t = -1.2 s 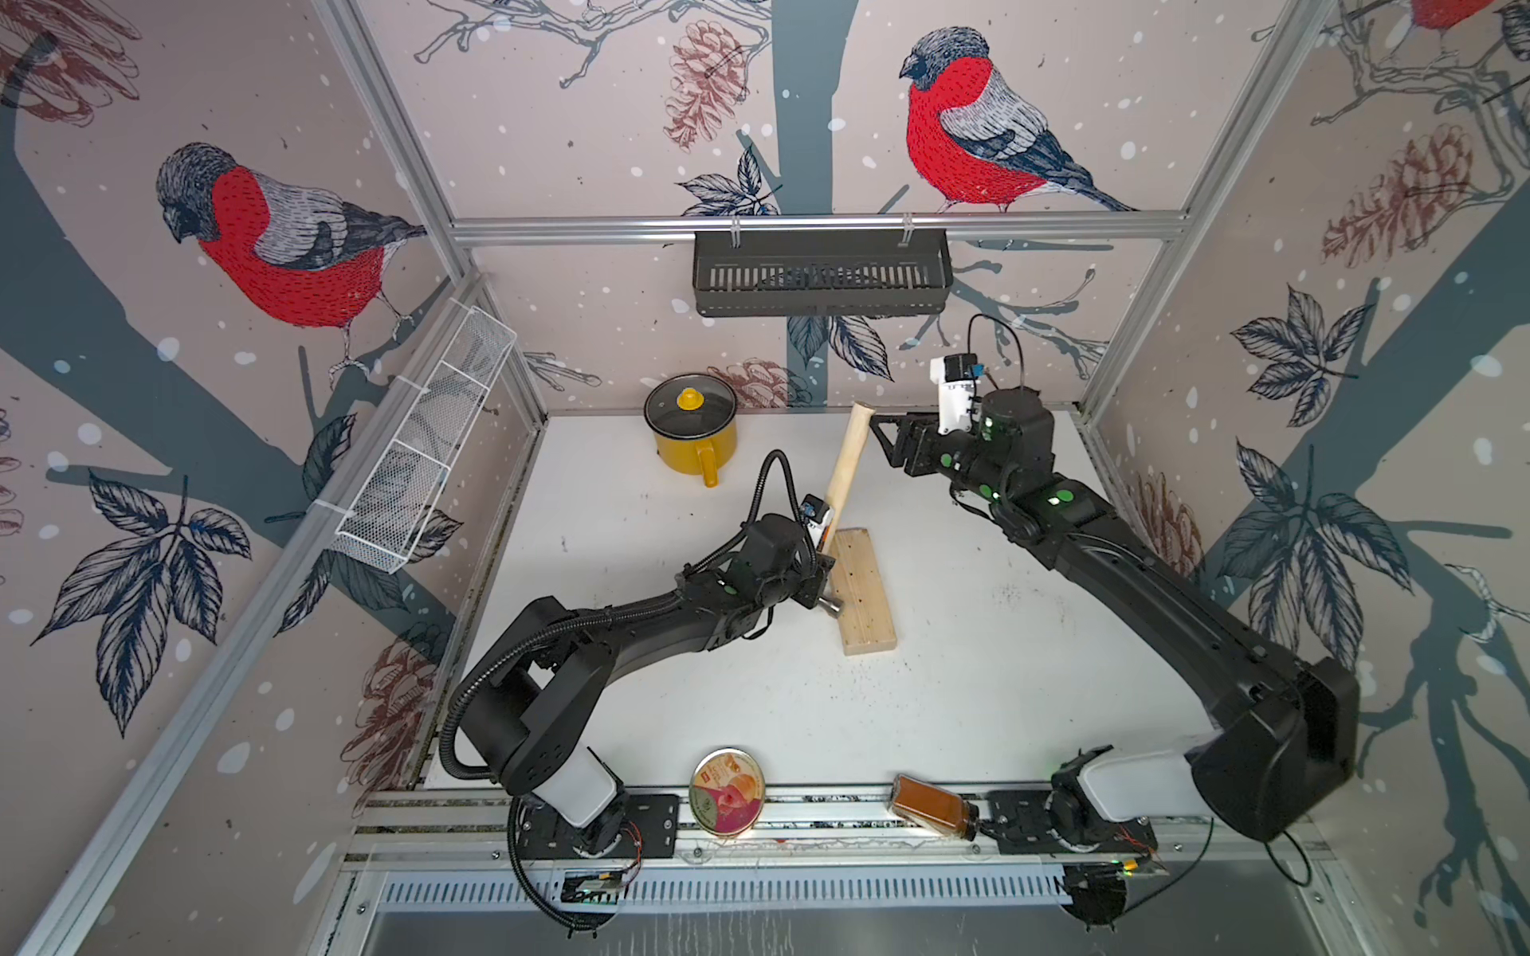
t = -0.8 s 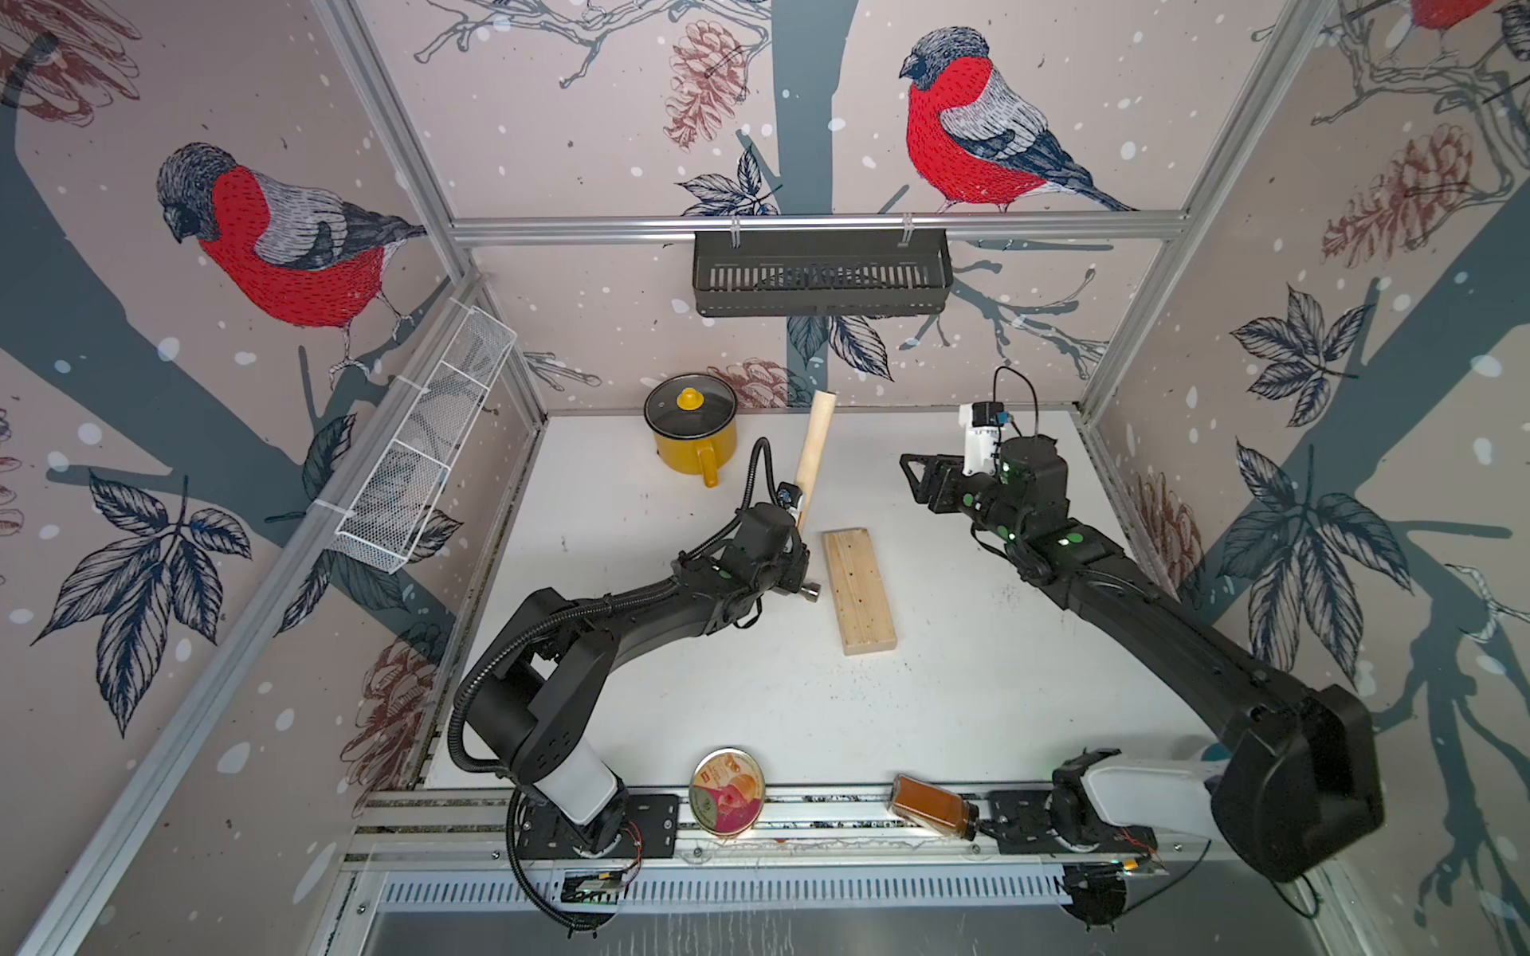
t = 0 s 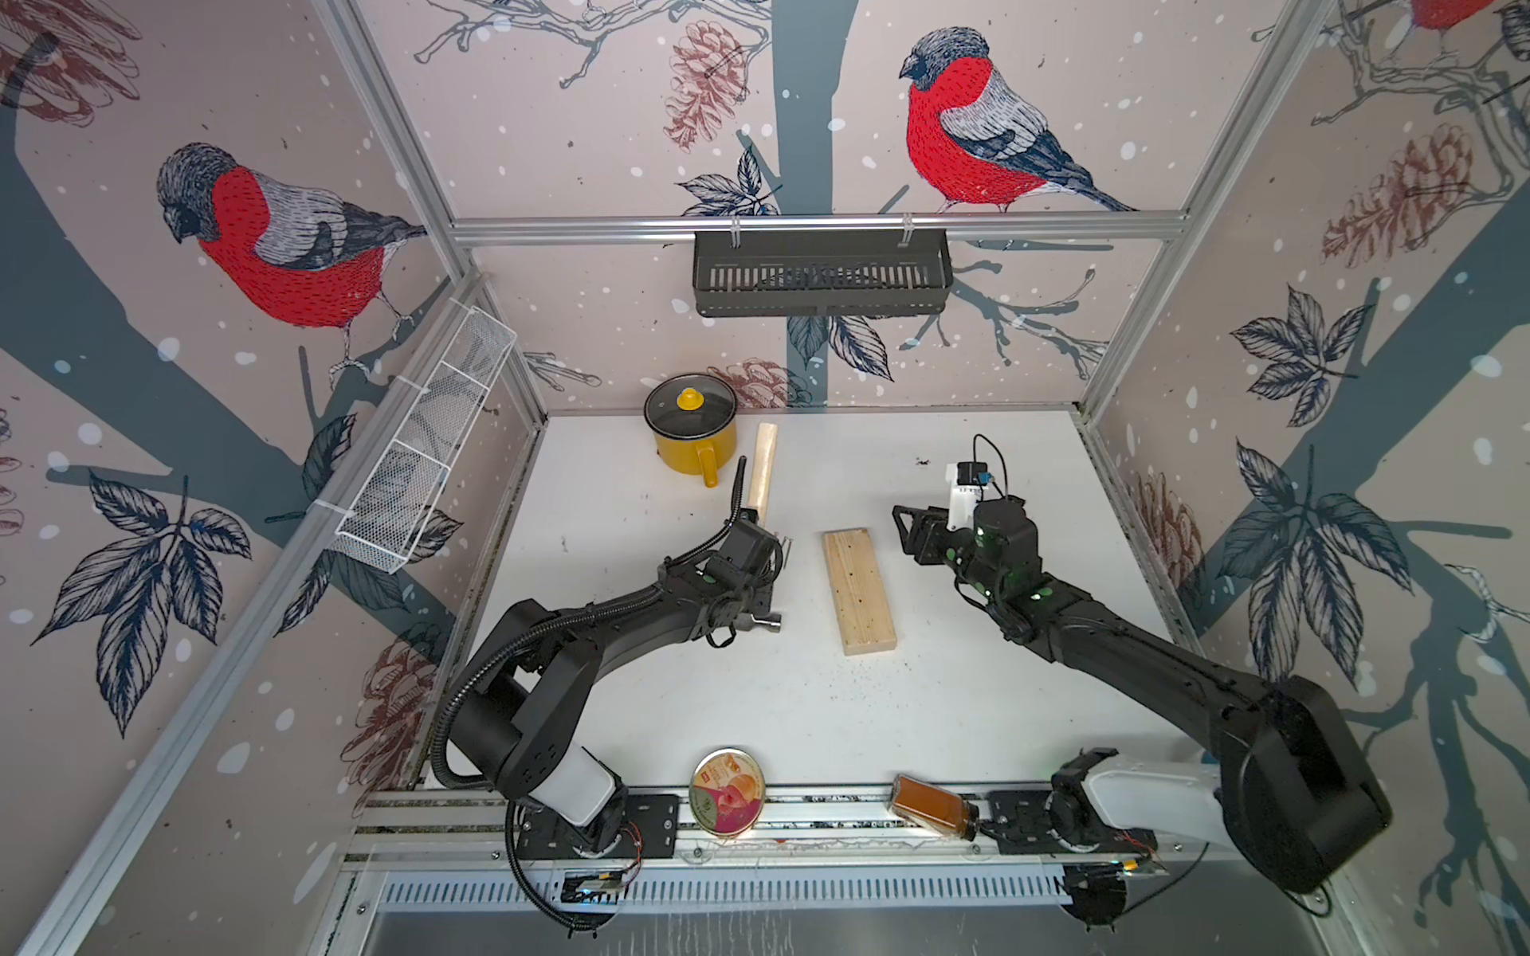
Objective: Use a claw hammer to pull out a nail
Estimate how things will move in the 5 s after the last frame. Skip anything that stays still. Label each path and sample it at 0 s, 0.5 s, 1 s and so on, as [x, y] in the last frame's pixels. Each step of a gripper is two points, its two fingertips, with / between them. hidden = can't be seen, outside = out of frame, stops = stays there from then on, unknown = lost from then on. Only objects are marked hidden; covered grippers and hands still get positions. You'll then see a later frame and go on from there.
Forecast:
claw hammer with wooden handle: [753, 535] [747, 550] [742, 558] [741, 559] stops
robot's left gripper: [741, 579]/[759, 582] [734, 597]/[752, 599] [728, 596]/[746, 597] [728, 594]/[745, 595] [724, 597]/[742, 598] [722, 601]/[740, 601] [720, 600]/[742, 601] [716, 584]/[741, 584] [660, 556]/[711, 543] [653, 547]/[707, 528] [613, 536]/[672, 518]
robot's right gripper: [894, 511]/[926, 511] [893, 509]/[925, 509] [892, 509]/[925, 509] [892, 509]/[924, 509] [892, 509]/[924, 509] [894, 505]/[926, 505] [894, 504]/[926, 505] [892, 505]/[925, 505] [898, 494]/[947, 494] [972, 488]/[1024, 503] [1023, 495]/[1075, 525]

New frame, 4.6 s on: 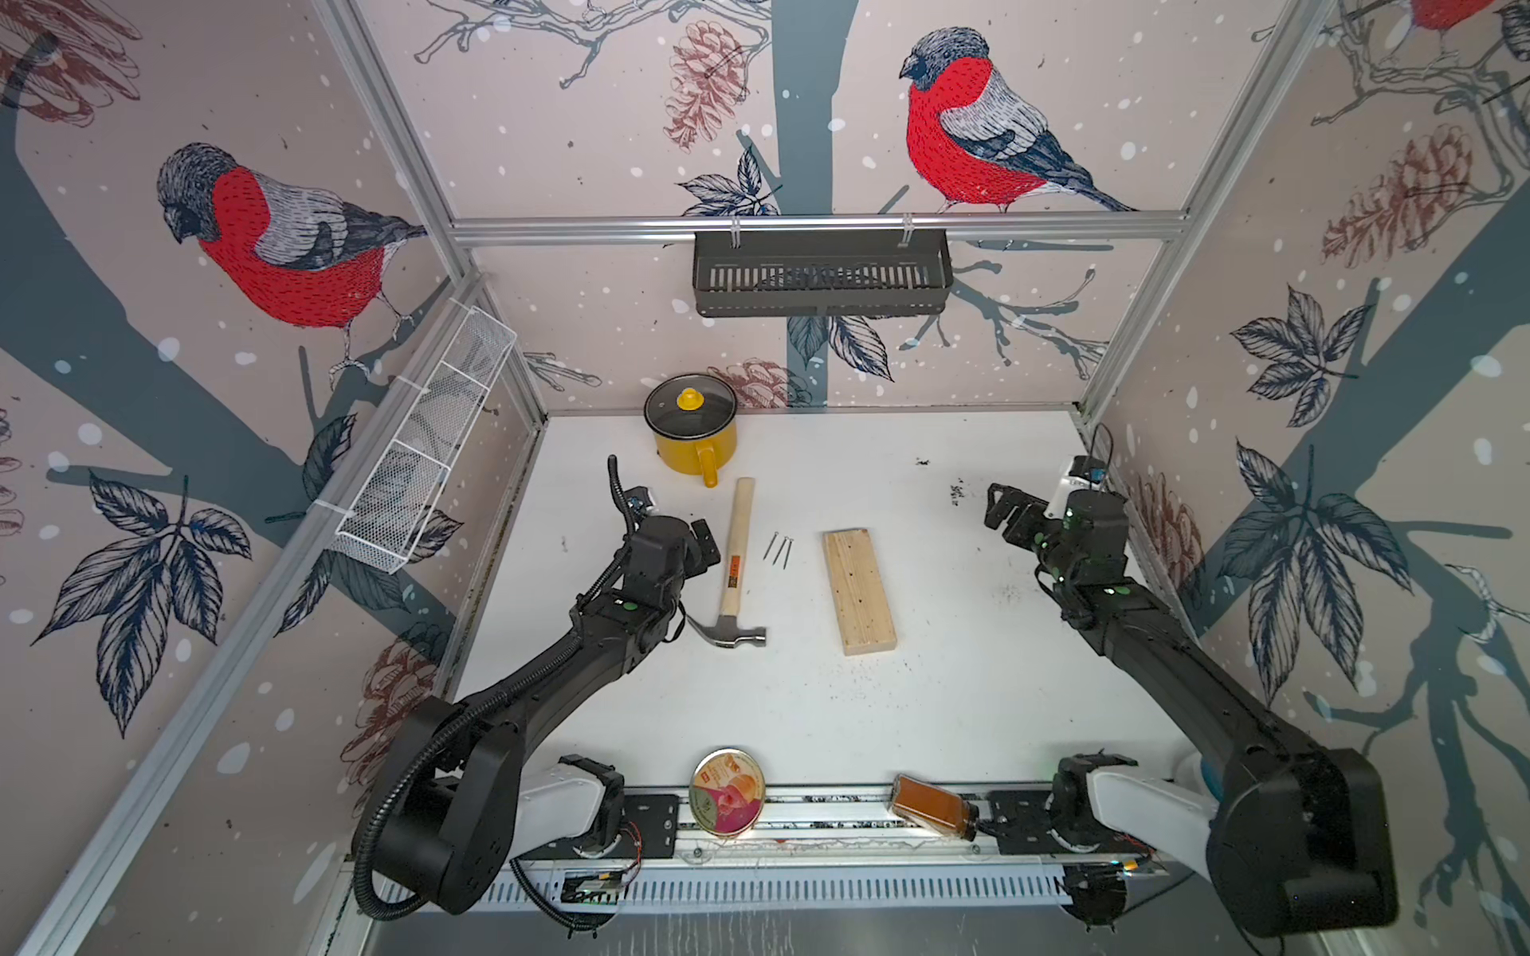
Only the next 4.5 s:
robot's left gripper: [648, 542]/[701, 523] [606, 534]/[667, 516] [564, 550]/[626, 531] [588, 541]/[647, 532] stops
robot's right gripper: [990, 489]/[1042, 509] [1026, 497]/[1078, 528] [1027, 510]/[1084, 536] [1021, 516]/[1082, 537] [1027, 529]/[1091, 548] [1023, 543]/[1087, 558] [1007, 529]/[1069, 536] stops

